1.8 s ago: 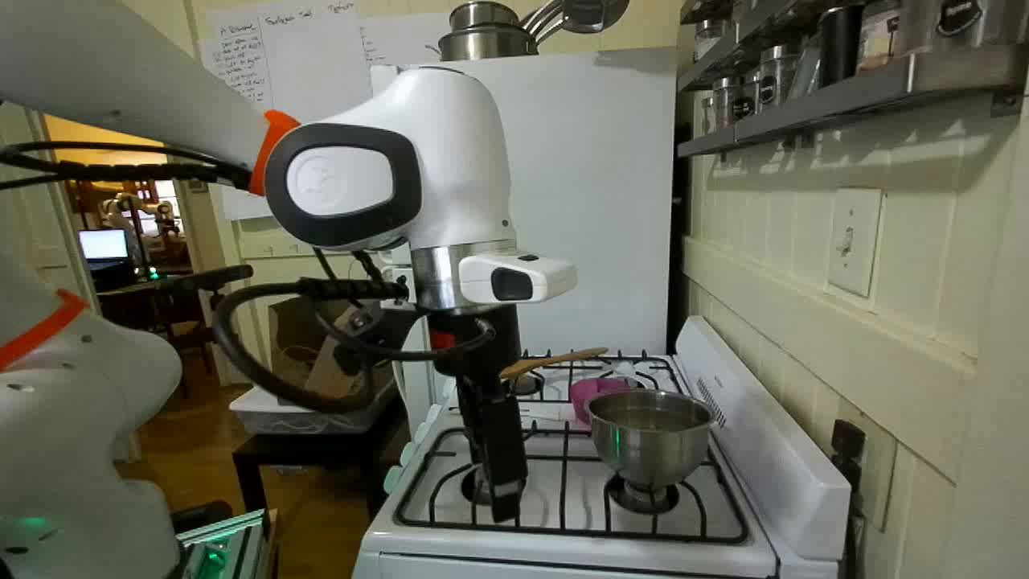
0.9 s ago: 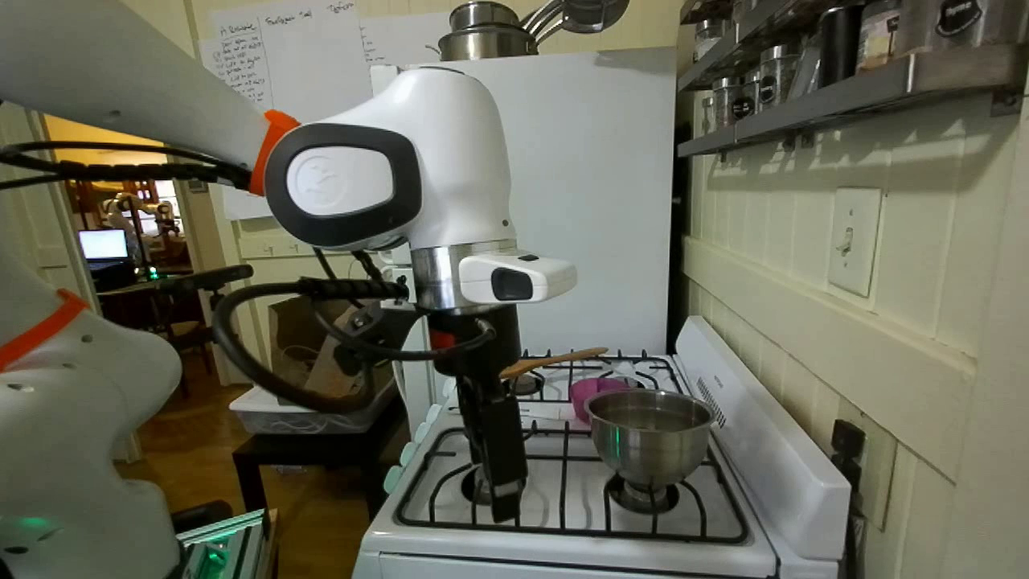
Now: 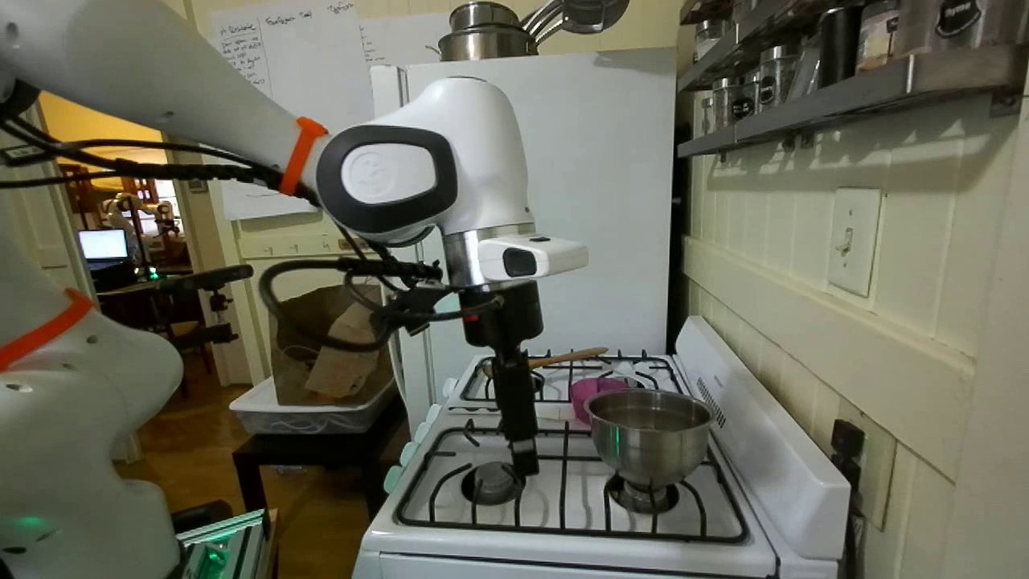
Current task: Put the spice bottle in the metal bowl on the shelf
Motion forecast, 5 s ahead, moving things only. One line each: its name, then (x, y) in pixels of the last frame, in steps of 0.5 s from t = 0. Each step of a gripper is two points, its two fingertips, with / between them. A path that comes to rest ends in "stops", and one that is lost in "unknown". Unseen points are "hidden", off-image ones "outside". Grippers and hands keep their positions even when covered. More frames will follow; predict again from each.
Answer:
gripper: (527, 474)/(519, 435) (580, 403)/(589, 381) (632, 401)/(658, 380) (637, 403)/(664, 383) (638, 404)/(667, 384) (627, 413)/(669, 395) (613, 428)/(662, 413) (617, 447)/(666, 435) (620, 453)/(660, 444) (622, 451)/(663, 442) (628, 450)/(665, 441)

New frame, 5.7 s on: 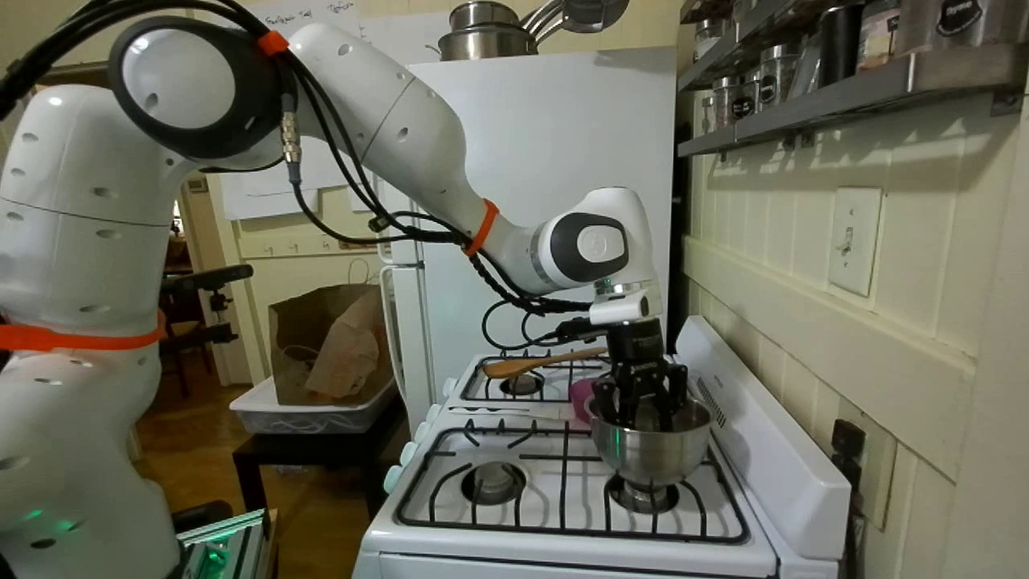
glass spice bottle with metal lid: hidden hidden hidden hidden hidden hidden (616, 417) (619, 413) (630, 368) (643, 293) (653, 219)
gripper: (635, 453)/(669, 443) (632, 455)/(665, 444) (631, 466)/(666, 454) (629, 474)/(668, 459) (634, 479)/(667, 464) (636, 473)/(659, 463) (608, 443)/(631, 436) (603, 429)/(626, 423) (625, 396)/(645, 388) (648, 305)/(660, 301) (669, 218)/(674, 223)

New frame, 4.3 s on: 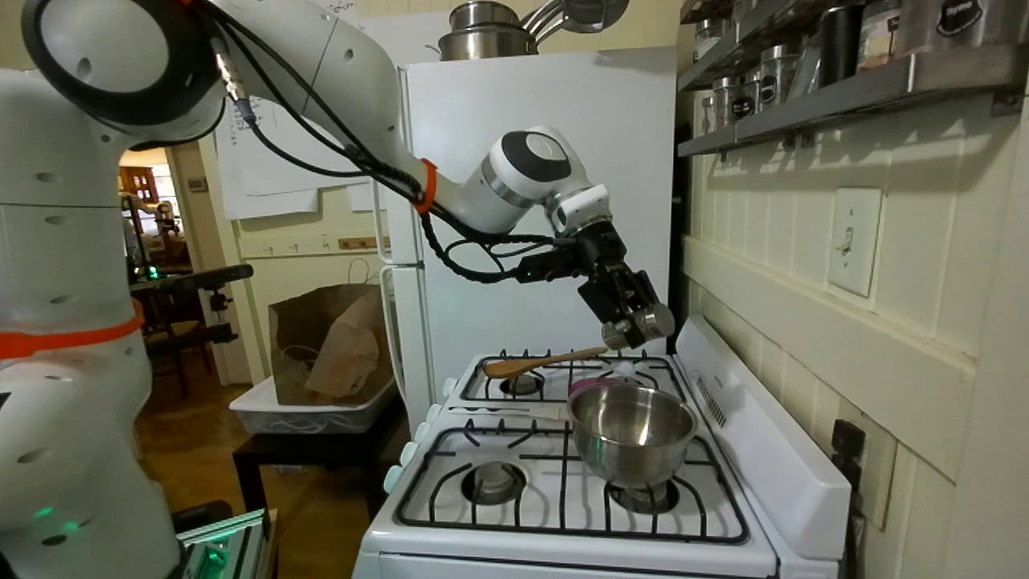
glass spice bottle with metal lid: (638, 328) (648, 254) (657, 176) (661, 138) (672, 125) (693, 109) (709, 99) (721, 95) (730, 90) stops
gripper: (642, 345)/(658, 339) (658, 260)/(666, 261) (678, 166)/(681, 177) (679, 119)/(682, 134) (682, 118)/(683, 133) (712, 84)/(708, 102) (729, 80)/(723, 98) (744, 79)/(738, 95) (753, 76)/(746, 91) (760, 71)/(752, 85) (760, 72)/(752, 86)

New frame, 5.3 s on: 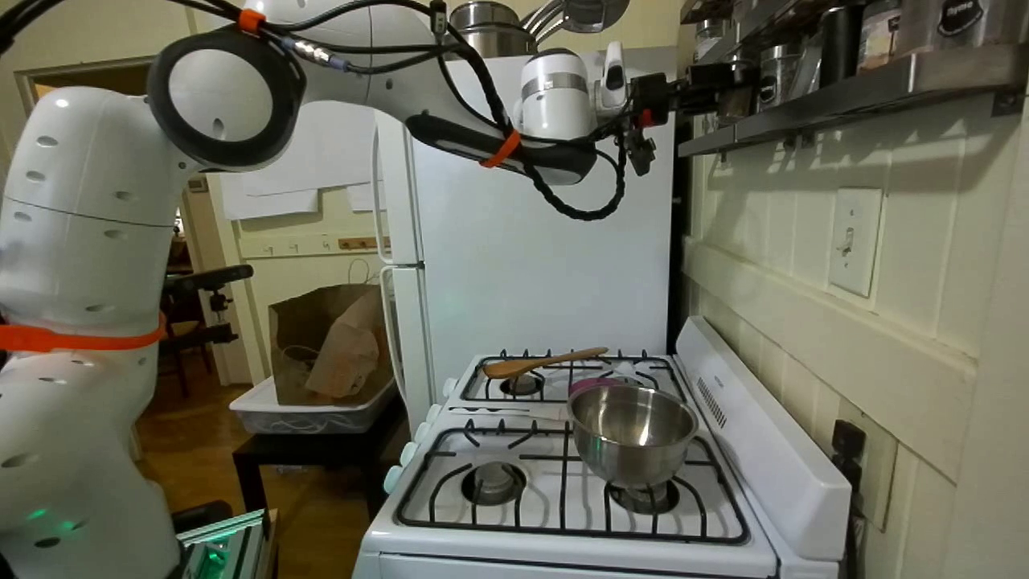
gripper: (761, 73)/(753, 86) (762, 74)/(754, 85) (765, 76)/(758, 84) (764, 74)/(758, 81) (760, 71)/(756, 77) (756, 70)/(753, 75) (751, 67)/(749, 72) (742, 67)/(743, 71) (745, 62)/(744, 67) (749, 74)/(748, 78) (751, 83)/(748, 87)

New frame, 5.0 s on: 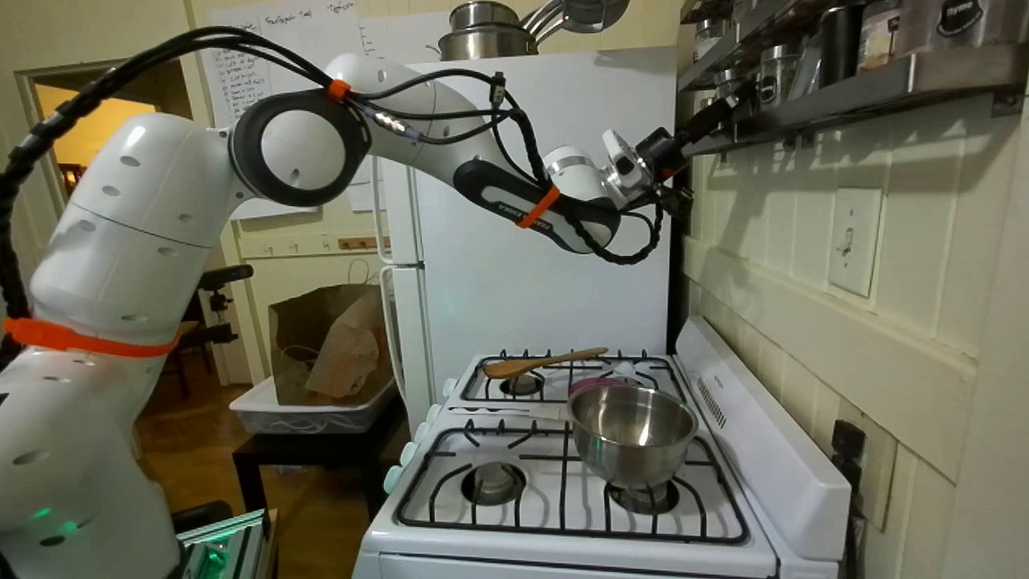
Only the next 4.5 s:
gripper: (751, 83)/(748, 87) (740, 79)/(738, 91) (729, 82)/(727, 97) (708, 81)/(706, 97) (708, 94)/(706, 101) (716, 96)/(716, 96) (722, 99)/(722, 99) (664, 114)/(662, 114) (602, 130)/(593, 128) (544, 124)/(527, 123)

